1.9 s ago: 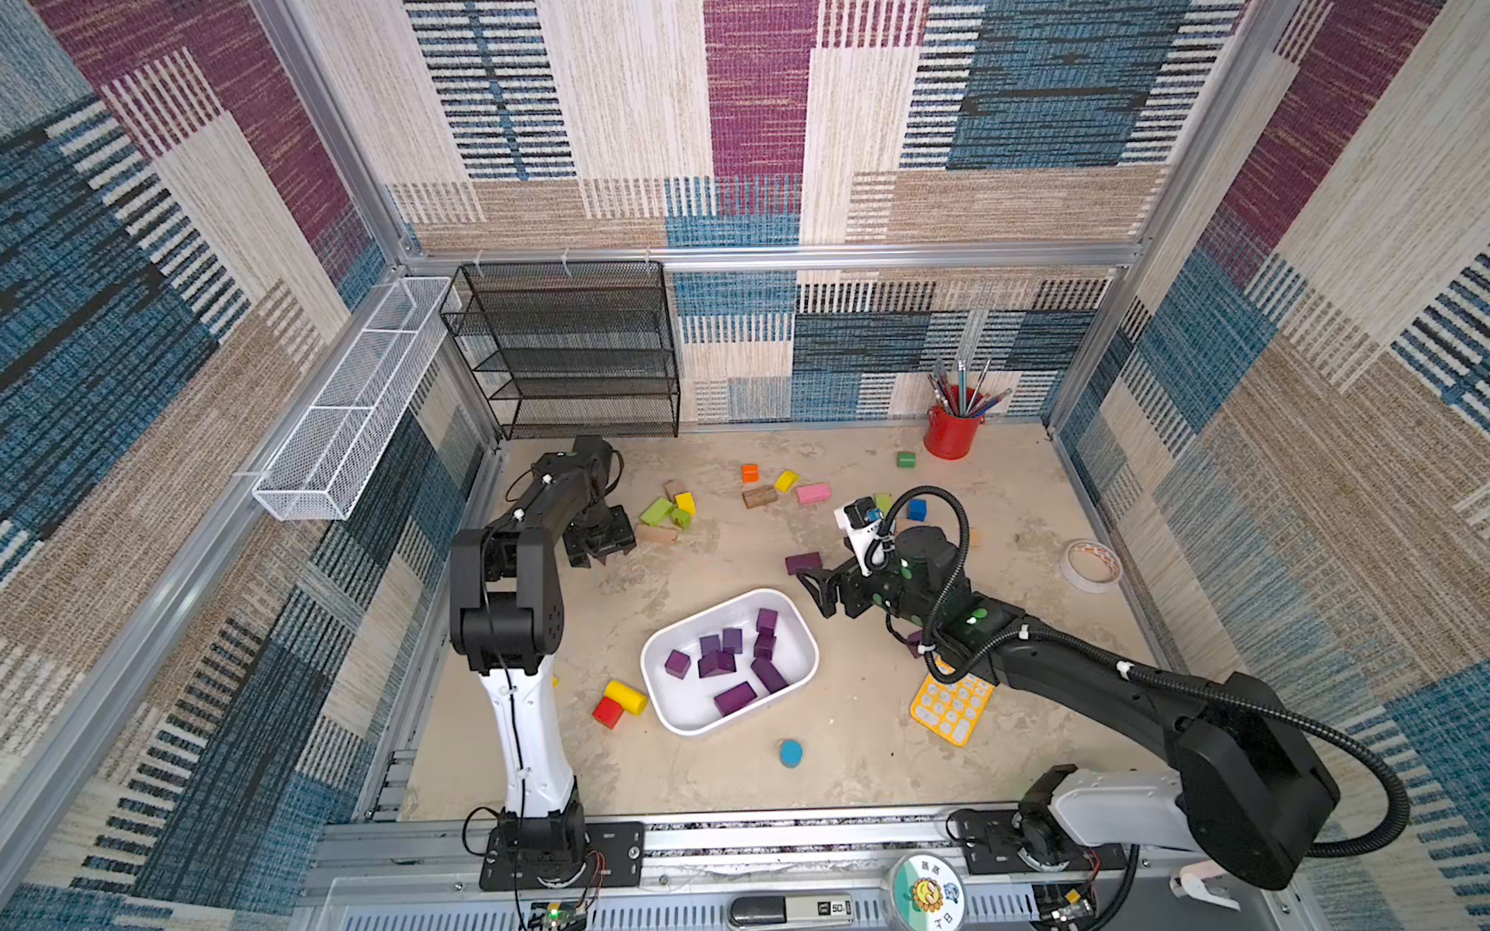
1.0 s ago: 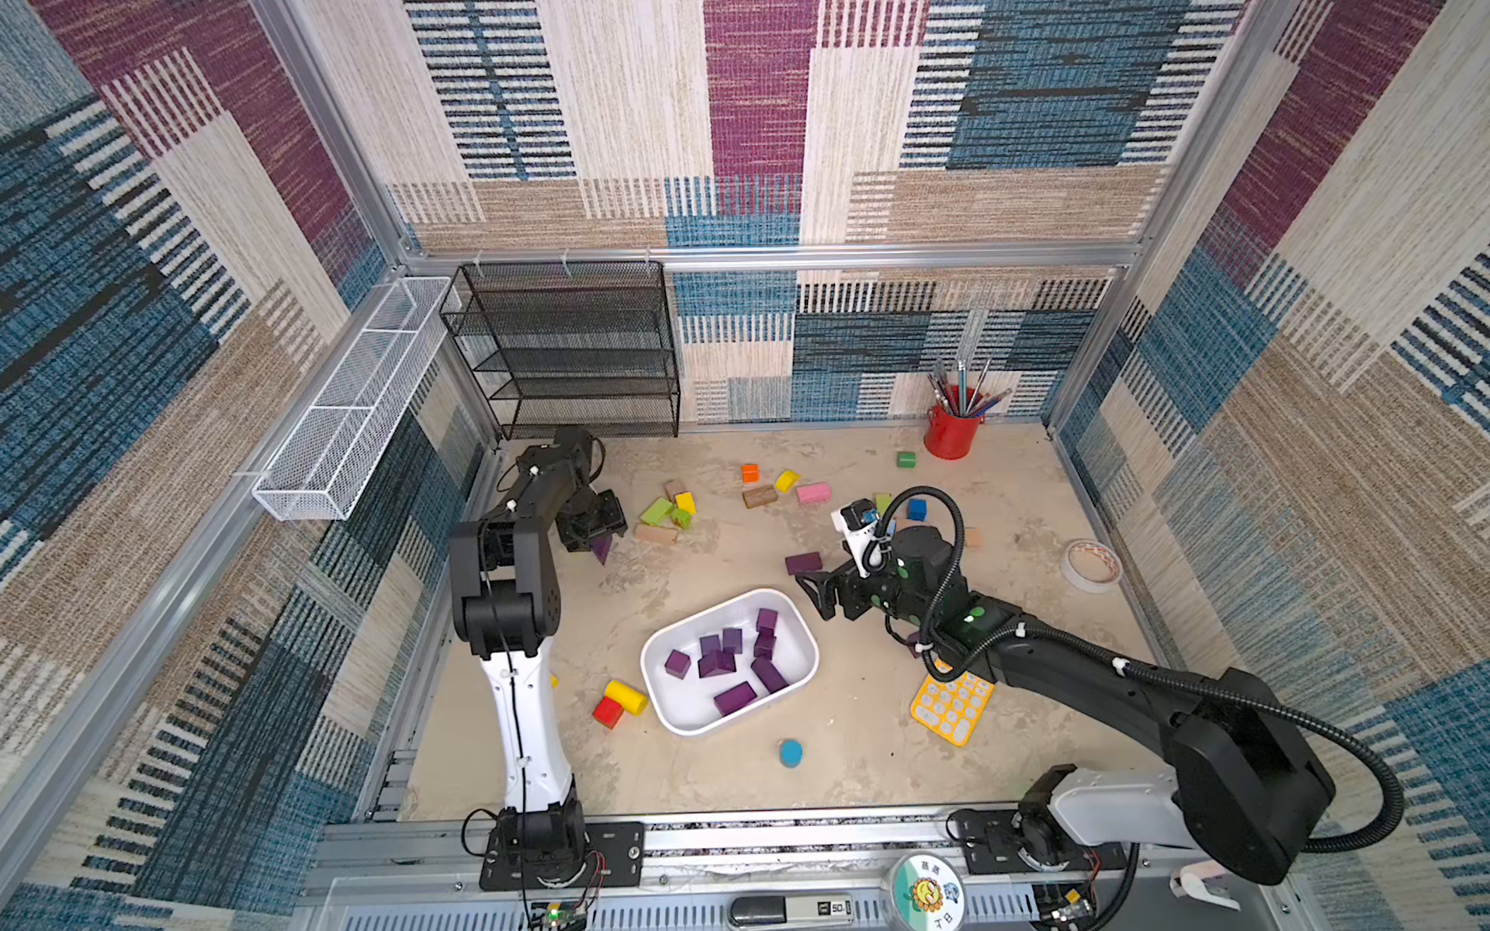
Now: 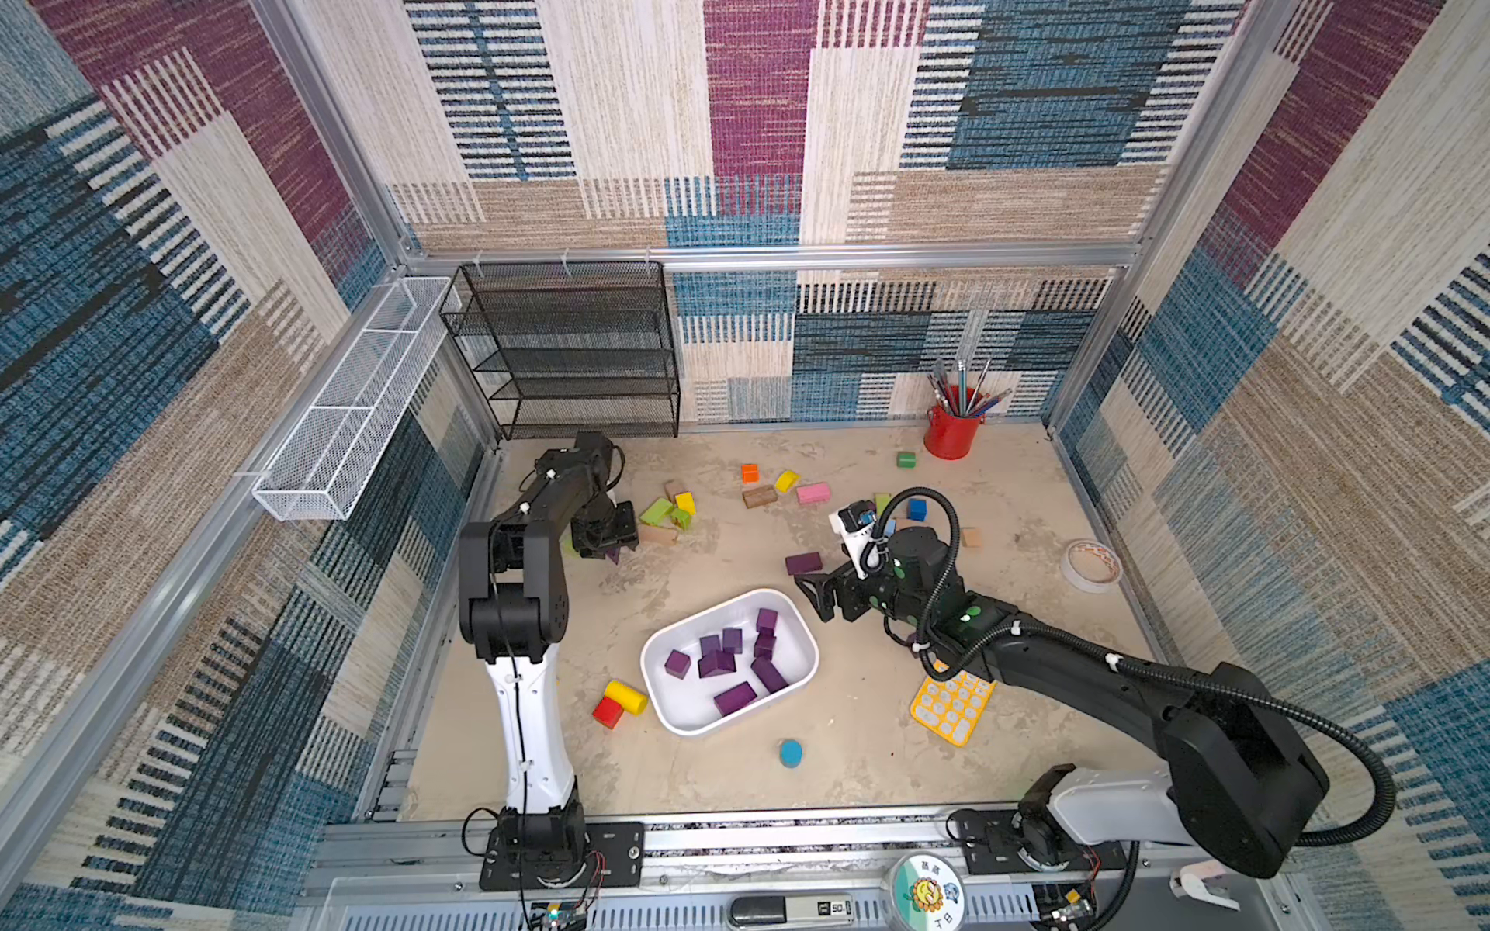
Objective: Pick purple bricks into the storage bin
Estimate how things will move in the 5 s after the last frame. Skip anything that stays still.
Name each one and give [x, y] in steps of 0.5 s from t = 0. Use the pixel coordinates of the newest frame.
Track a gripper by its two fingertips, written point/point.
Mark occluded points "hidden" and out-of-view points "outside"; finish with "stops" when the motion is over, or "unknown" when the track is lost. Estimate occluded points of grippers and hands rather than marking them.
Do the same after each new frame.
purple triangular brick: [610, 549] [612, 549] [612, 549] [618, 548] [619, 549] [611, 556] [610, 565] [623, 577] [640, 593] [658, 612] [678, 645]
robot's left gripper: [606, 556]/[634, 548] [602, 553]/[630, 546] [598, 551]/[625, 547] [611, 549]/[633, 547] [614, 550]/[631, 549] [605, 557]/[622, 556] [605, 567]/[623, 566] [606, 575]/[625, 574] [621, 584]/[640, 583] [652, 606]/[672, 606] [672, 647]/[693, 648]

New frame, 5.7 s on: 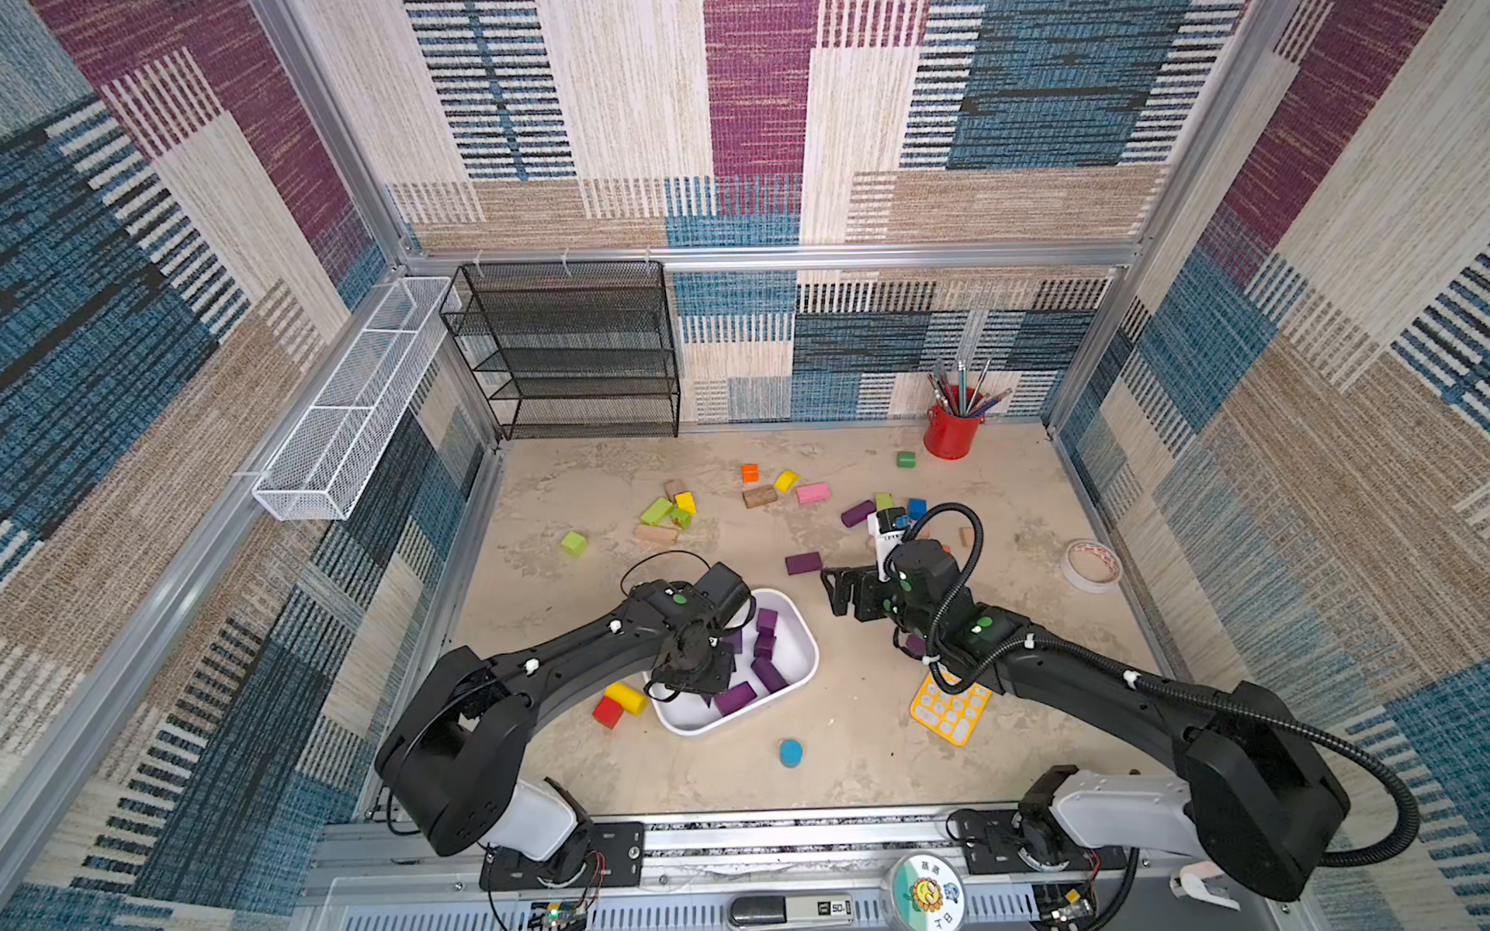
white storage bin: [729, 661] [729, 661] [729, 661] [729, 661] [729, 661] [729, 661] [729, 661] [724, 656] [713, 639] [698, 614] [691, 611]
purple triangular brick: [705, 691] [707, 693] [708, 693] [710, 691] [710, 691] [710, 691] [710, 691] [706, 685] [694, 667] [674, 642] [655, 642]
robot's left gripper: [696, 682]/[715, 685] [698, 684]/[719, 688] [700, 665]/[731, 670] [692, 627]/[723, 634] [649, 627]/[681, 628] [637, 627]/[669, 624] stops
robot's right gripper: [822, 574]/[875, 566] [824, 574]/[878, 568] [825, 572]/[879, 566] [822, 576]/[876, 569] [799, 605]/[846, 590] [792, 622]/[825, 608] [793, 629]/[812, 621] [788, 613]/[791, 612] [774, 594]/[777, 593] [756, 569]/[760, 569] [751, 570]/[755, 569]

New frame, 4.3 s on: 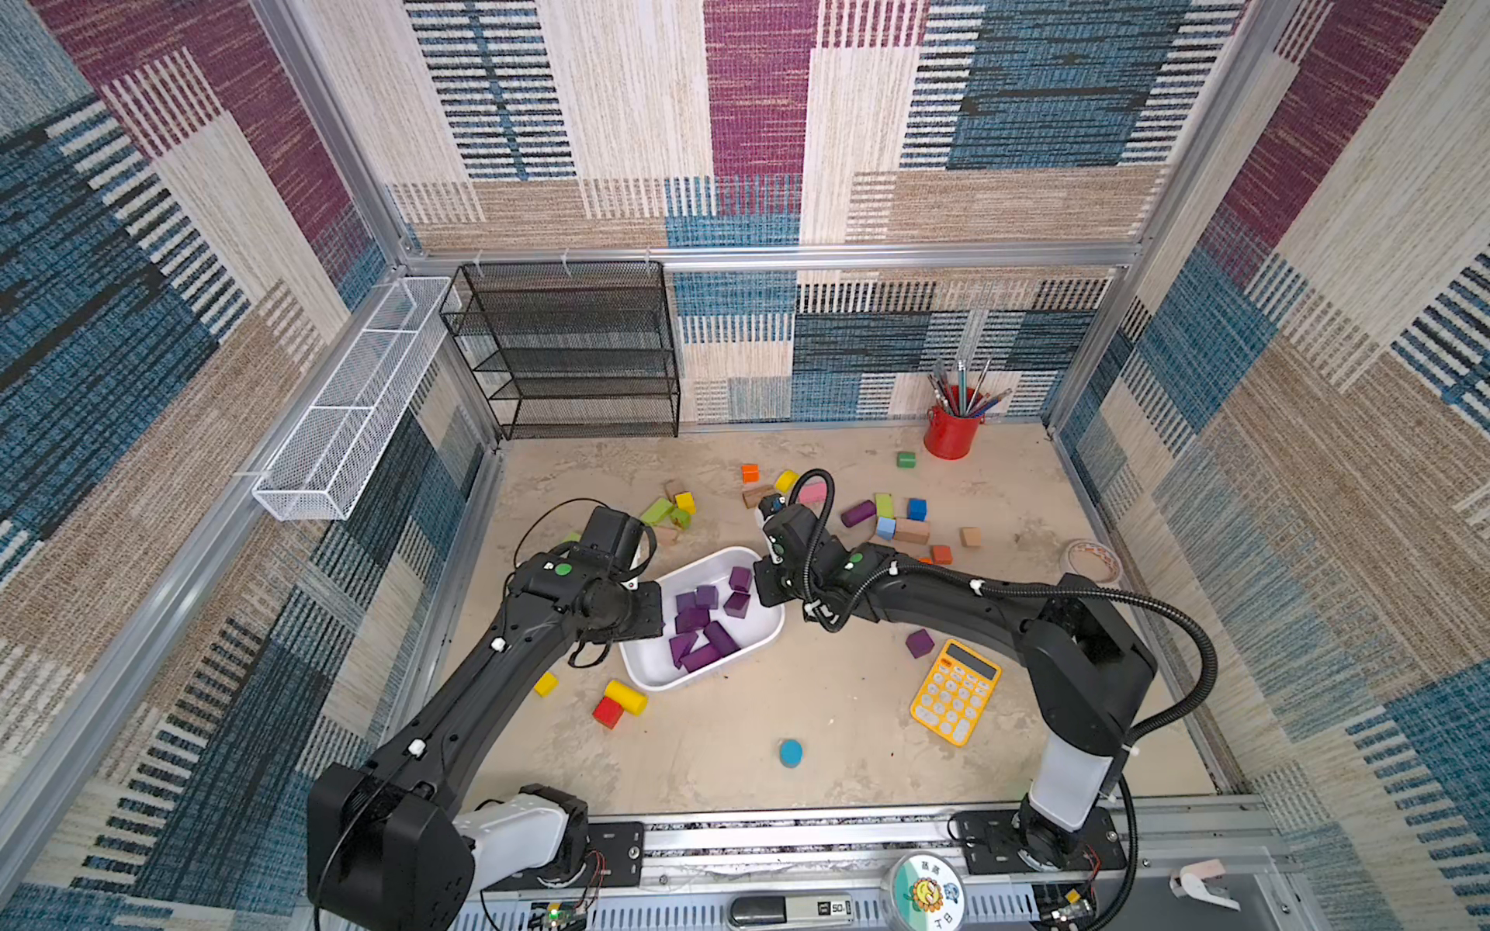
purple triangular brick: [680, 647] [663, 641] [647, 642] stops
robot's left gripper: [629, 624]/[661, 620] [628, 626]/[660, 621] [627, 625]/[658, 620] [622, 610]/[658, 606] [608, 610]/[652, 604] [597, 606]/[644, 591] [599, 604]/[648, 585] [600, 606]/[649, 584] [595, 609]/[647, 584] stops
robot's right gripper: [759, 573]/[763, 572] [752, 565]/[755, 564] [753, 577]/[756, 577] [744, 578]/[768, 573] [754, 546]/[792, 541] [770, 552]/[822, 543] [778, 552]/[829, 542] [781, 561]/[828, 551] [785, 562]/[819, 555] [789, 561]/[820, 555] [790, 551]/[822, 545]

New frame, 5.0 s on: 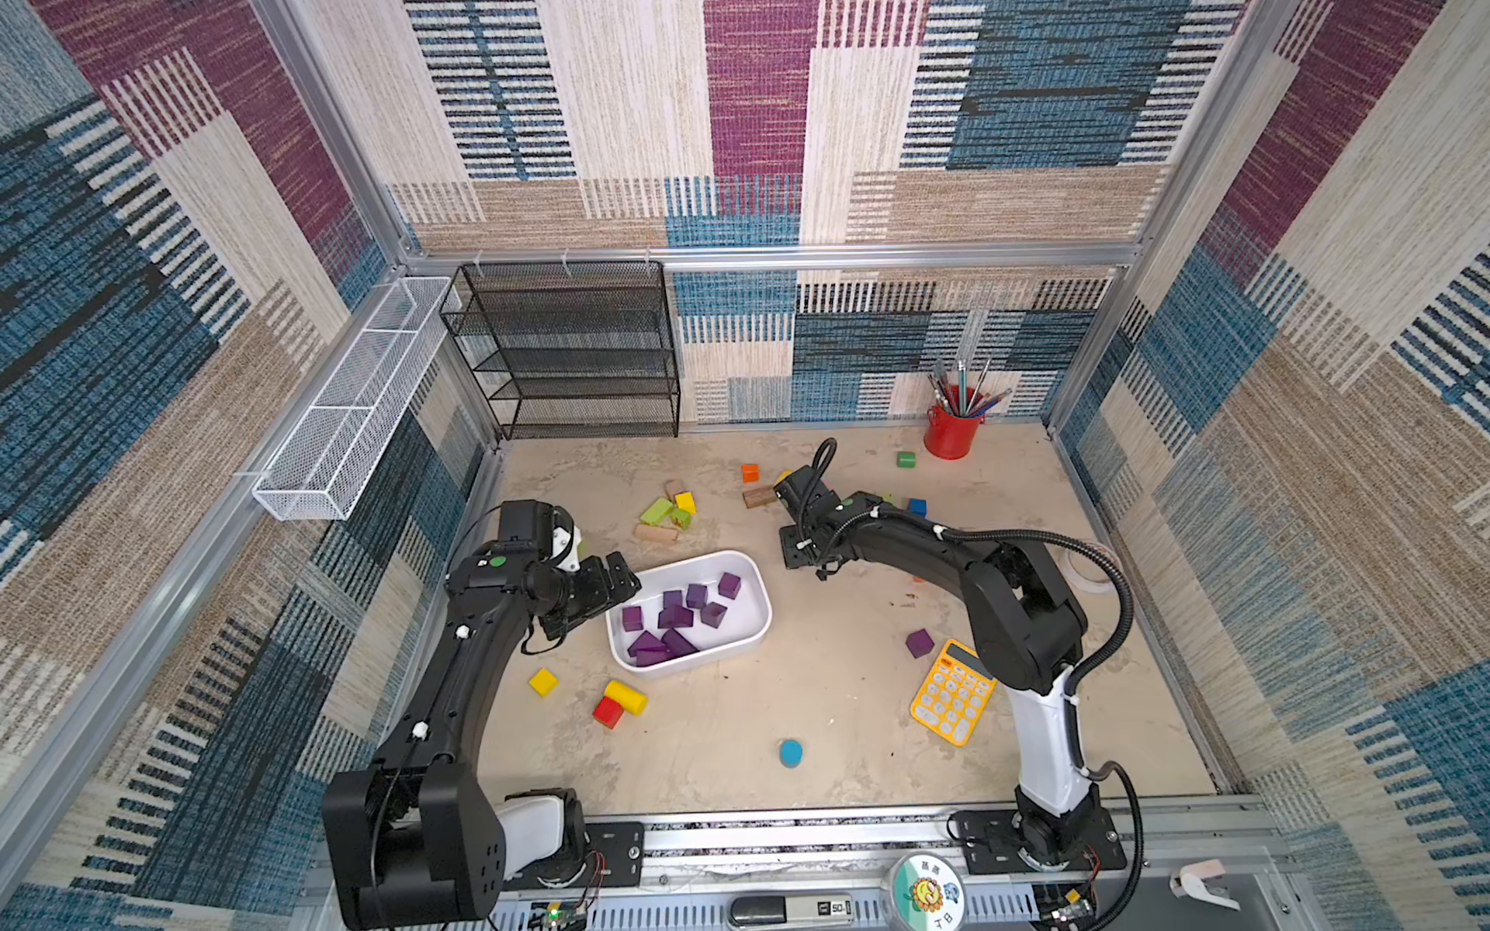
robot's left gripper: [588, 613]/[638, 585] [577, 616]/[627, 585] [555, 620]/[606, 586] [530, 629]/[581, 591] [523, 634]/[572, 593] [527, 635]/[574, 594] [530, 634]/[577, 594] [547, 632]/[590, 592] [582, 624]/[617, 586] [597, 633]/[635, 597] [620, 639]/[660, 609]
robot's right gripper: [790, 551]/[822, 545] [770, 528]/[803, 520] [726, 540]/[760, 529] [673, 570]/[706, 554] [646, 589]/[677, 572] [643, 600]/[673, 583] [638, 605]/[673, 584] [635, 593]/[679, 569] [670, 575]/[715, 552] [743, 544]/[792, 531] [802, 538]/[852, 534]

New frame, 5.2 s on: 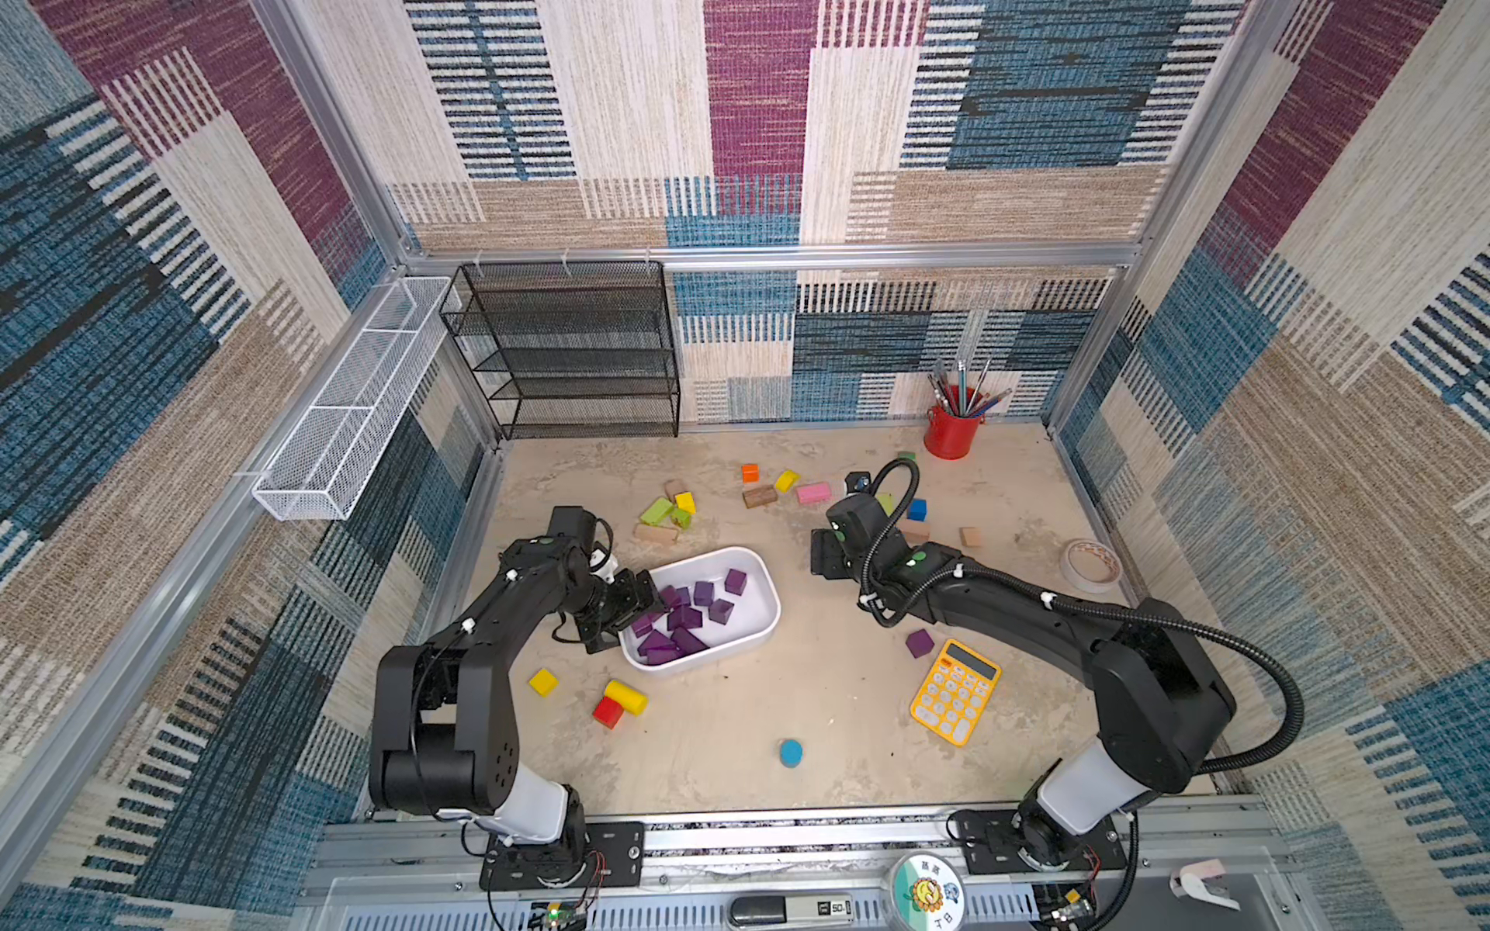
purple rectangular brick: [652, 612] [654, 612] [664, 605] [675, 596] stops
robot's left gripper: [627, 639]/[668, 610] [630, 637]/[671, 609] [631, 625]/[674, 598] [641, 614]/[684, 590] [625, 608]/[672, 585] [611, 584]/[660, 563] [605, 593]/[656, 575] [615, 595]/[664, 577] [622, 592]/[670, 573] [638, 590]/[684, 570] [647, 587]/[690, 566]
robot's right gripper: [816, 541]/[866, 539] [856, 565]/[908, 572] [884, 586]/[934, 599] [887, 600]/[936, 614] [892, 614]/[939, 629] [890, 629]/[935, 644] [853, 613]/[893, 624] [868, 603]/[911, 617] [880, 614]/[918, 639] [883, 624]/[912, 646] [887, 630]/[909, 647]

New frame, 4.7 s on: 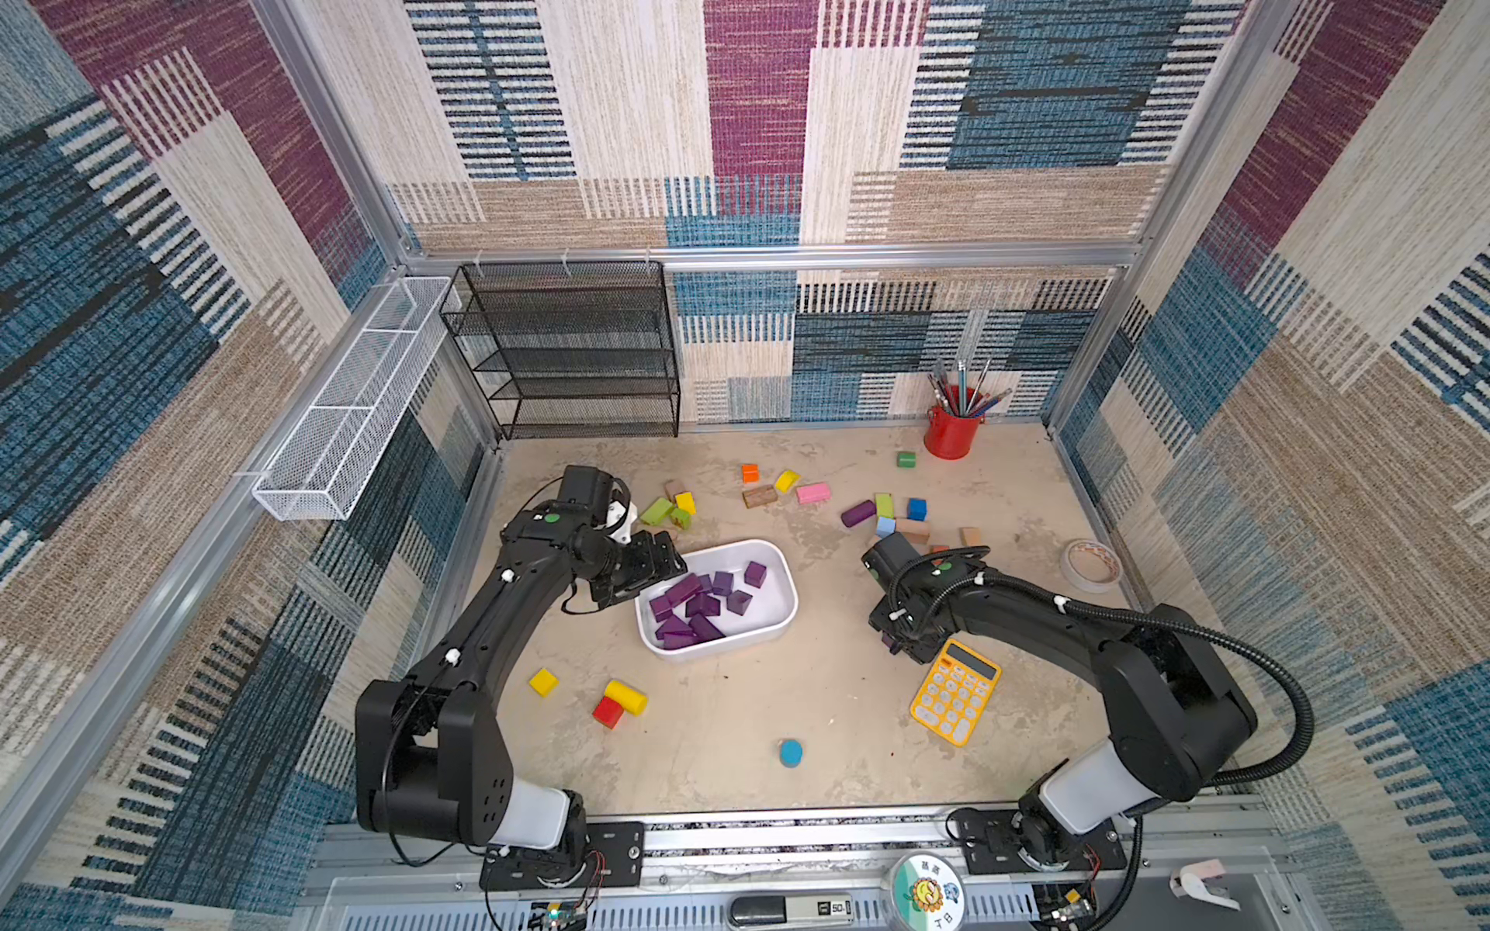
purple cube: [894, 638] [894, 638] [892, 635] hidden hidden hidden hidden hidden hidden [759, 589] [759, 589]
robot's right gripper: [885, 626]/[911, 646] [888, 631]/[907, 646] [887, 622]/[903, 634] [851, 576]/[868, 586] [787, 549]/[806, 555] [754, 568]/[772, 570] [751, 577]/[769, 578] [750, 581]/[768, 582] [749, 588]/[771, 588] [739, 574]/[771, 574] [746, 544]/[781, 545]

